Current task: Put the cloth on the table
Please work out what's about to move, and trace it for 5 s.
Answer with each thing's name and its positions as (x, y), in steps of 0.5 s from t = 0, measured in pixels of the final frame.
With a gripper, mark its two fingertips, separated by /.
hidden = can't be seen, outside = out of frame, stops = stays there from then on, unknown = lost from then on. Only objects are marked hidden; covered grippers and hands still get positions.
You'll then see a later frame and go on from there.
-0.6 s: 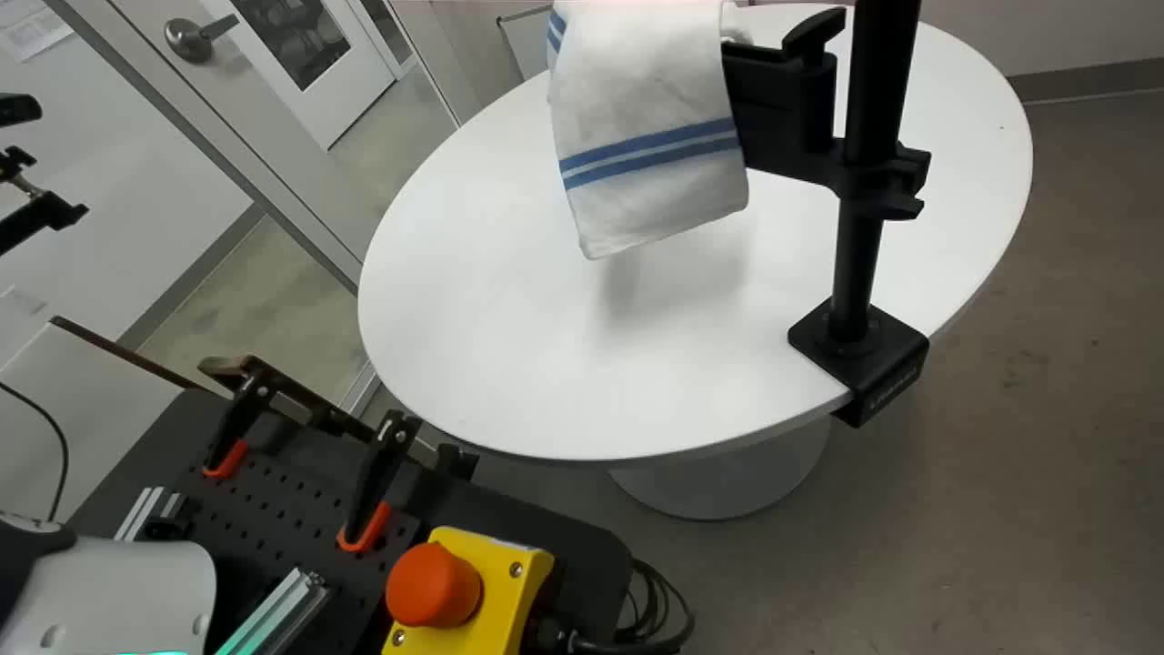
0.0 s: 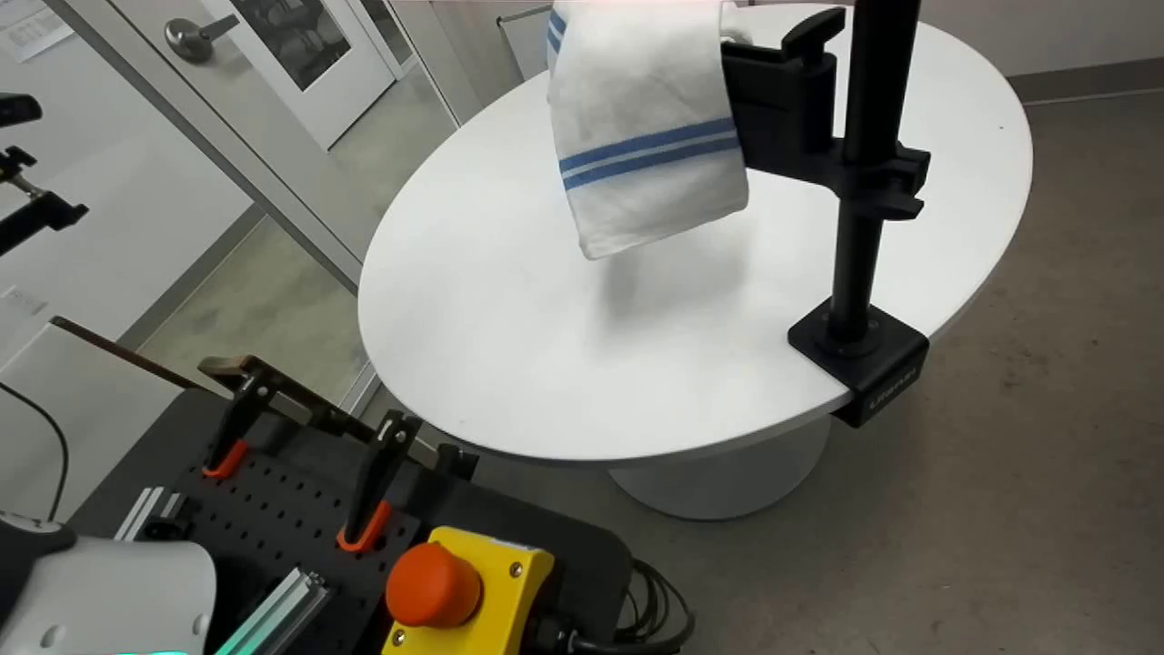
white cloth with blue stripes: (644, 113) (644, 113) (644, 113) (644, 113) (644, 113) (644, 113) (644, 113) (644, 113) (639, 110) (621, 100) (603, 89)
gripper: outside outside outside outside outside outside outside outside (655, 16)/(589, 25) (638, 33)/(620, 35) (625, 12)/(621, 12)

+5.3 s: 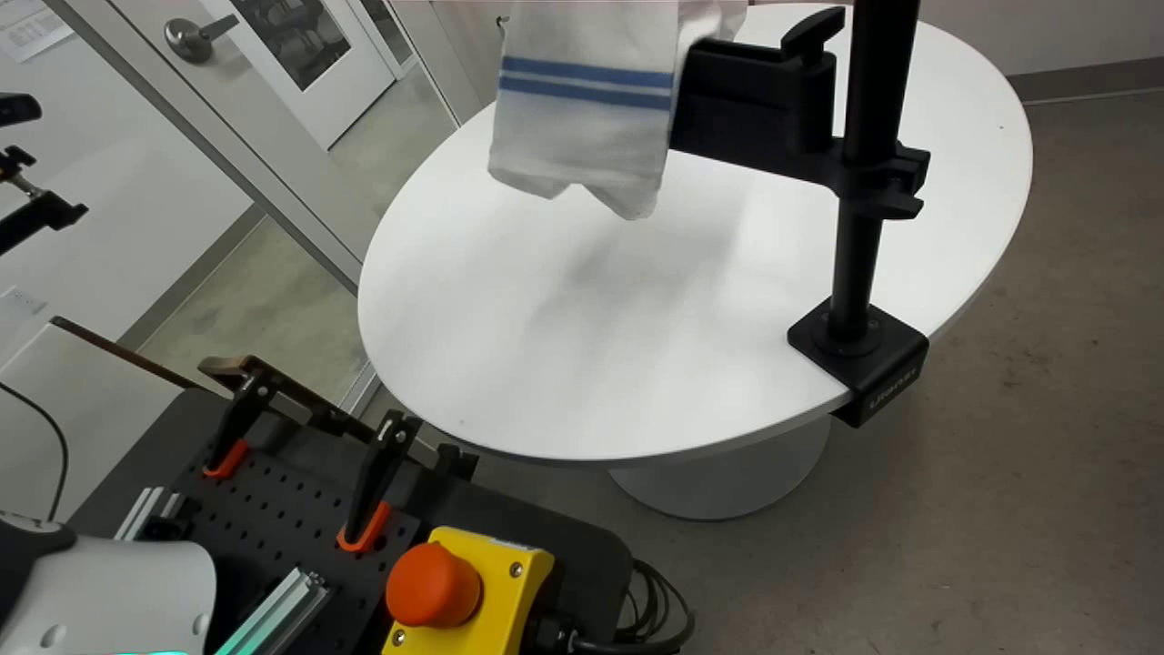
white cloth with blue stripes: (593, 84) (521, 81) (448, 78) (386, 86) (346, 114) (345, 160) (433, 209) (489, 214) (507, 231) (526, 270) (536, 293)
gripper: outside outside outside outside outside (235, 55)/(230, 55) (371, 102)/(366, 103) (456, 113)/(453, 115) (473, 141)/(470, 143) (488, 167)/(455, 190) (494, 174)/(435, 207)

